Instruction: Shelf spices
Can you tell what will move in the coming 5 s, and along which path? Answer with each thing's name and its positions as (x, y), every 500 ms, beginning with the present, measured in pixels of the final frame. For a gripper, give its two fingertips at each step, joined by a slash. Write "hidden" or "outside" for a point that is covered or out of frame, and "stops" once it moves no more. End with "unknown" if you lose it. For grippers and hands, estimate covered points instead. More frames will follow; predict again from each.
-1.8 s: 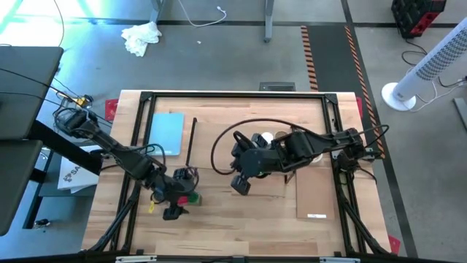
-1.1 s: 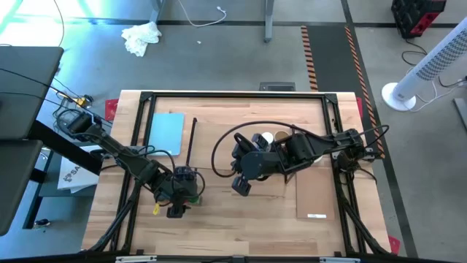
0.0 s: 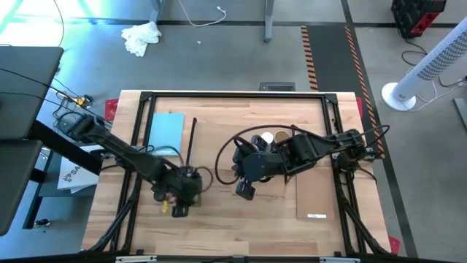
green-capped spice jar: (196, 197) (209, 159) (213, 152) (217, 146) (217, 145) (217, 145) (217, 145) (220, 145) (230, 145) (239, 145) (242, 145)
robot's left gripper: (195, 194)/(194, 203) (206, 154)/(206, 165) (212, 135)/(212, 144) (215, 139)/(215, 149) (217, 137)/(216, 149) (216, 127)/(216, 142) (198, 138)/(199, 145) (209, 144)/(209, 144) (222, 145)/(222, 145) (233, 143)/(233, 143) (226, 140)/(226, 140)
robot's right gripper: (233, 168)/(233, 168) (247, 150)/(247, 150) (250, 148)/(250, 148) (250, 148)/(250, 148) (250, 149)/(250, 149) (250, 149)/(250, 149) (250, 149)/(250, 149) (250, 149)/(250, 149) (250, 149)/(250, 149) (250, 148)/(250, 148) (252, 155)/(252, 155)

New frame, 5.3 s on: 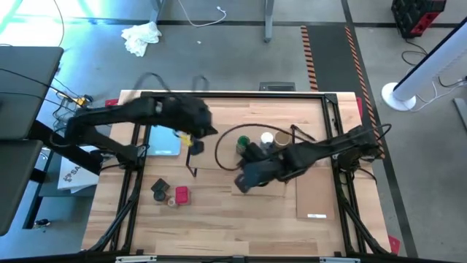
green-capped spice jar: (242, 145) (242, 145) (243, 141) (243, 141) (243, 141) (244, 142) (246, 144) (246, 144) (248, 142) stops
robot's left gripper: (217, 134)/(217, 134) (201, 116)/(201, 116) (205, 131)/(205, 131) (211, 134)/(211, 134) (226, 143)/(226, 143) (236, 142)/(236, 142) (238, 150)/(238, 150) (241, 153)/(241, 153) (250, 152)/(250, 152) (255, 159)/(255, 159) (235, 137)/(235, 137)
robot's right gripper: (242, 165)/(242, 165) (244, 157)/(244, 157) (246, 150)/(246, 150) (236, 159)/(236, 159) (259, 131)/(259, 131) (264, 138)/(264, 138) (264, 137)/(264, 137) (264, 143)/(264, 143) stops

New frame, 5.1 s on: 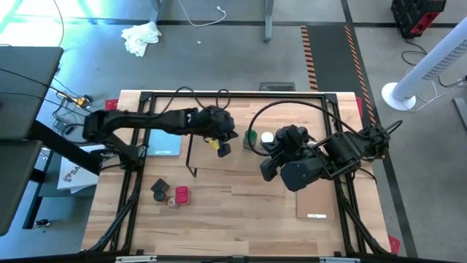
robot's left gripper: (237, 136)/(237, 136) (245, 140)/(245, 140) (246, 146)/(246, 146) (225, 150)/(225, 150) (174, 175)/(174, 178) (161, 193)/(160, 207) (163, 191)/(163, 207) (152, 176)/(157, 189) (159, 180)/(166, 189) (177, 186)/(187, 191) (179, 190)/(191, 192)
robot's right gripper: (263, 144)/(263, 144) (264, 142)/(264, 142) (264, 141)/(264, 141) (264, 142)/(264, 142) (264, 141)/(264, 141) (264, 142)/(264, 142) (262, 148)/(262, 148) (264, 140)/(264, 140) (262, 137)/(262, 137) stops

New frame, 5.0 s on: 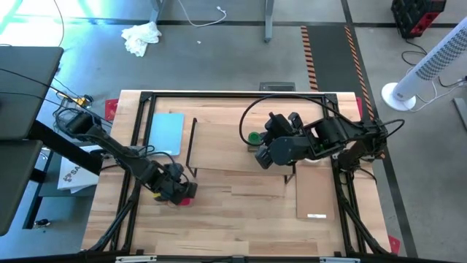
red-lidded spice container: (183, 197) hidden (185, 194) (195, 170) (205, 147) (207, 142) (207, 142) (207, 142) (208, 143) (215, 145) (223, 147)
robot's left gripper: (179, 190)/(191, 192) (179, 201)/(191, 203) (182, 199)/(190, 204) (189, 130)/(197, 136) (199, 135)/(204, 144) (200, 133)/(206, 147) (201, 114)/(208, 129) (192, 125)/(193, 125) (194, 136)/(194, 136) (212, 143)/(212, 143) (203, 146)/(203, 146)

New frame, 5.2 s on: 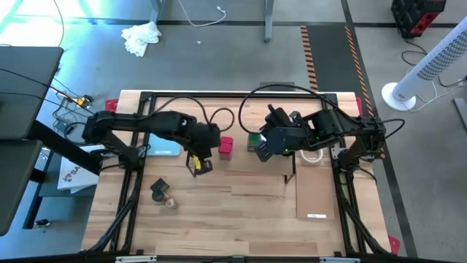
red-lidded spice container: (225, 148) (231, 146) (234, 145) (239, 145) (242, 147) stops
black-lidded rectangular spice container: (161, 188) (161, 188) (161, 188) (161, 188) (161, 188) (161, 188) (161, 188) (161, 188) (163, 183) (168, 175) (173, 167)
robot's left gripper: (210, 153)/(210, 153) (222, 152)/(222, 152) (226, 144)/(226, 144) (234, 142)/(234, 142) (223, 147)/(223, 147) (190, 162)/(190, 162) (159, 179)/(160, 184) (155, 173)/(162, 183) (155, 176)/(162, 186) (158, 180)/(164, 191) (152, 174)/(155, 179)
robot's right gripper: (263, 133)/(263, 133) (263, 133)/(263, 133) (262, 134)/(262, 134) (262, 134)/(262, 134) (262, 134)/(262, 134) (262, 133)/(262, 133) (261, 133)/(261, 133) (255, 138)/(255, 138) stops

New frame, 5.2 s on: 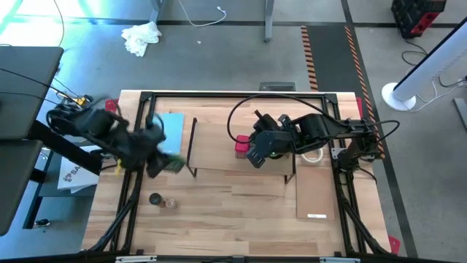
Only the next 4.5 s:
black-lidded rectangular spice container: (174, 164) (216, 139) (217, 141) (225, 145) (226, 146) (227, 146) (227, 146) (229, 146) (231, 147) (233, 148)
robot's left gripper: (164, 159)/(167, 164) (207, 133)/(210, 138) (211, 135)/(214, 141) (218, 135)/(221, 143) (211, 128)/(215, 139) (213, 127)/(213, 128) (219, 140)/(219, 140) (224, 149)/(224, 149) (224, 146)/(224, 146) (219, 143)/(219, 143)
robot's right gripper: (255, 139)/(255, 139) (269, 130)/(269, 130) (277, 129)/(277, 129) (278, 129)/(278, 129) (278, 129)/(278, 129) (278, 128)/(278, 128) (278, 127)/(278, 127) (278, 126)/(278, 126) (278, 126)/(278, 126) (271, 138)/(271, 138)

